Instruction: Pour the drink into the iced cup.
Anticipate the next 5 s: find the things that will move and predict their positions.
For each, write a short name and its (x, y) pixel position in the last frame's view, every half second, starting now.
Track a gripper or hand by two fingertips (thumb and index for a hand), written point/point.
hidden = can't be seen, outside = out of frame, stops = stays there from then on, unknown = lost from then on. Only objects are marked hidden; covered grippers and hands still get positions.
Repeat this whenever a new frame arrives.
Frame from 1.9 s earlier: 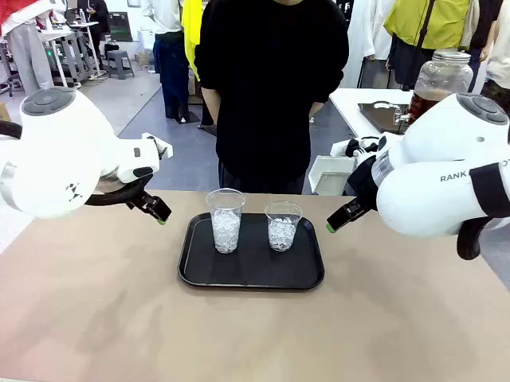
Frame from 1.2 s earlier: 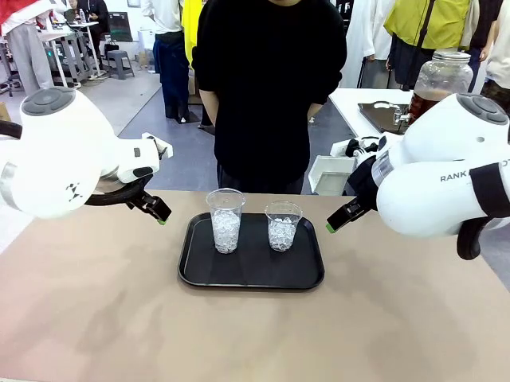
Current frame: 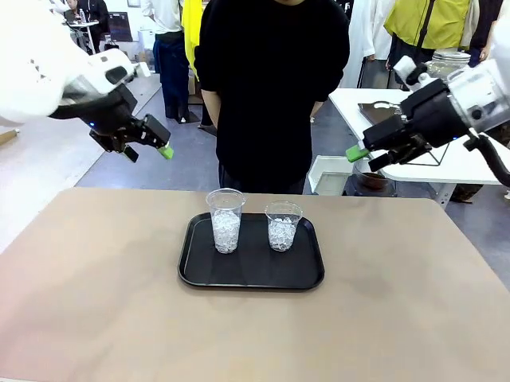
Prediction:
hand on the left: outside outside outside (214, 189)/(209, 191) (213, 189)/(208, 191) (220, 187)/(216, 190) (218, 188)/(213, 190) (214, 161)/(214, 167) (262, 147)/(273, 155) (274, 168)/(283, 188) (277, 176)/(286, 200)
hand on the right: outside outside outside (299, 189)/(304, 194) (297, 191)/(302, 194) (303, 190)/(307, 194) (308, 191)/(312, 194) stops
robot's left gripper: (169, 156)/(138, 158) (167, 155)/(139, 167) (166, 153)/(138, 164) (160, 152)/(138, 170) (153, 152)/(141, 177) (142, 150)/(136, 182) (143, 136)/(141, 168) stops
robot's right gripper: (369, 169)/(347, 157) (373, 178)/(357, 158) (376, 178)/(359, 158) (377, 181)/(373, 147) (380, 186)/(385, 147) (377, 189)/(381, 151) (374, 181)/(379, 144) stops

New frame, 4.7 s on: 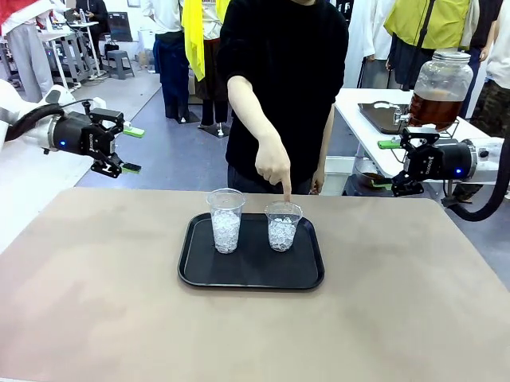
hand on the left: (278, 177)/(288, 201) (275, 176)/(285, 200) (273, 175)/(282, 199) (274, 173)/(283, 197) (278, 172)/(287, 197) (277, 172)/(286, 197) (274, 172)/(282, 197) (271, 172)/(280, 197) (269, 173)/(278, 197) (270, 175)/(280, 199) (265, 170)/(276, 190)
robot's right gripper: (373, 182)/(378, 146) (373, 182)/(378, 146) (368, 174)/(376, 151) (363, 175)/(370, 162) (362, 173)/(370, 162) (352, 180)/(357, 189) (333, 199)/(339, 215) (333, 200)/(339, 216) (330, 201)/(336, 220) (321, 208)/(327, 229) (311, 208)/(315, 228)

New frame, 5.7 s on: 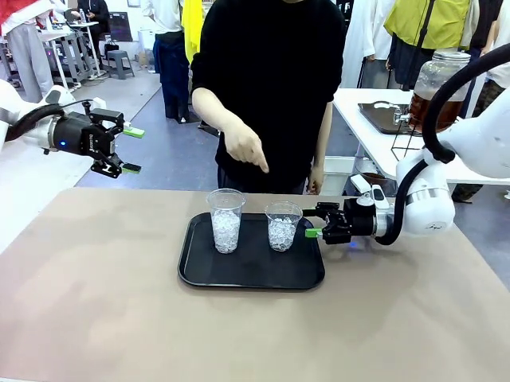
short clear plastic cup with ice: (282, 226) (282, 226) (282, 226) (282, 226) (282, 226) (282, 227) (280, 226) (287, 196) (294, 169) (295, 162) (294, 162)
hand on the left: (257, 161)/(267, 172) (234, 158)/(232, 164) (210, 179)/(206, 183) (215, 183)/(211, 187) (219, 185)/(215, 189) (219, 186)/(215, 190) (218, 186)/(215, 190) (220, 186)/(216, 190) (222, 185)/(218, 189) (228, 180)/(224, 186) (249, 155)/(247, 170)
robot's right gripper: (301, 214)/(305, 232) (293, 216)/(297, 235) (287, 217)/(291, 236) (282, 219)/(287, 237) (277, 221)/(282, 240) (273, 221)/(277, 239) (270, 224)/(272, 235) (278, 199)/(280, 208) (283, 161)/(286, 168) stops

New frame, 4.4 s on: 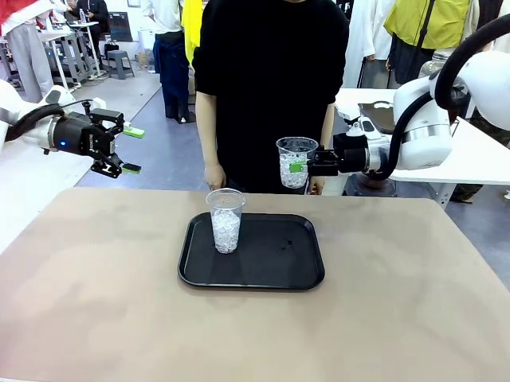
short clear plastic cup with ice: (296, 162) (294, 162) (294, 162) (294, 162) (294, 162) (294, 162) (295, 161) (296, 160) (292, 160) (292, 157) (314, 146)
hand on the left: (224, 185)/(219, 189) (245, 160)/(242, 173) (300, 125)/(264, 140) (314, 136)/(286, 146) (315, 142)/(290, 152) (315, 144)/(291, 154) (315, 143)/(292, 153) (314, 141)/(292, 152) (309, 140)/(287, 151) (308, 138)/(287, 148) (328, 136)/(315, 140)
hand on the right: (310, 190)/(313, 194) (312, 190)/(315, 194) (315, 188)/(318, 193) (316, 187)/(319, 192) (318, 187)/(320, 191) (319, 186)/(321, 191) (318, 186)/(320, 190) (317, 184)/(320, 189) (317, 183)/(320, 189) (316, 183)/(318, 189) (324, 156)/(328, 162)
robot's right gripper: (286, 159)/(289, 166) (284, 160)/(287, 167) (284, 160)/(287, 167) (284, 160)/(287, 167) (284, 160)/(287, 167) (284, 160)/(287, 167) (285, 160)/(289, 167) (302, 159)/(309, 171) (334, 170)/(341, 185) (353, 176)/(359, 195) (352, 179)/(358, 198)

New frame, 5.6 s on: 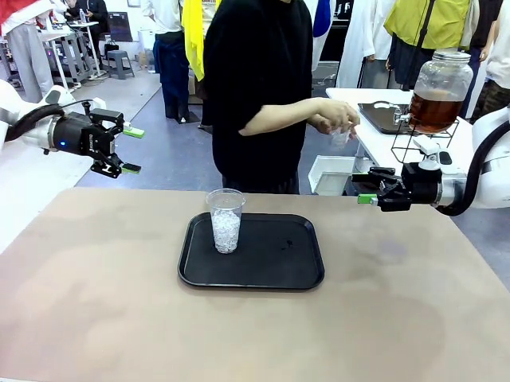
short clear plastic cup with ice: (341, 132) (367, 133) (381, 136) (386, 139) stops
hand on the left: (352, 132)/(349, 130) (384, 112)/(388, 112) (398, 105)/(404, 106) (401, 107)/(406, 108) (407, 107)/(412, 105) (412, 104)/(418, 98) (413, 104)/(420, 97) (413, 105)/(420, 98) (412, 105)/(419, 99) (411, 105)/(417, 99) (402, 108)/(407, 106)
hand on the right: (333, 124)/(341, 130) (364, 130)/(368, 125) (378, 134)/(382, 125) (379, 137)/(386, 128) stops

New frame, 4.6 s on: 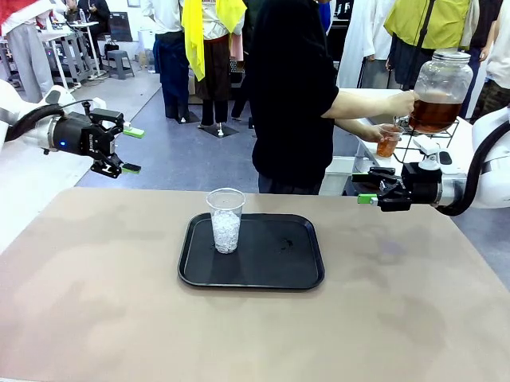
short clear plastic cup with ice: (388, 140) (388, 140) (384, 140) (371, 129) (365, 116) (376, 111) (387, 105) stops
hand on the left: (411, 105)/(417, 99) (399, 108)/(405, 107) (399, 109)/(406, 106) (385, 117)/(389, 122) (358, 136)/(358, 148) (325, 165)/(322, 175) (292, 193)/(285, 202) (282, 198)/(275, 206) (277, 197)/(270, 205) (273, 197)/(266, 205) (234, 191)/(229, 196)
hand on the right: (381, 138)/(389, 129) (381, 138)/(389, 129) (376, 137)/(384, 128) (365, 126)/(375, 119) (361, 114)/(373, 109) (375, 109)/(384, 104) (389, 104)/(395, 100) outside outside outside outside

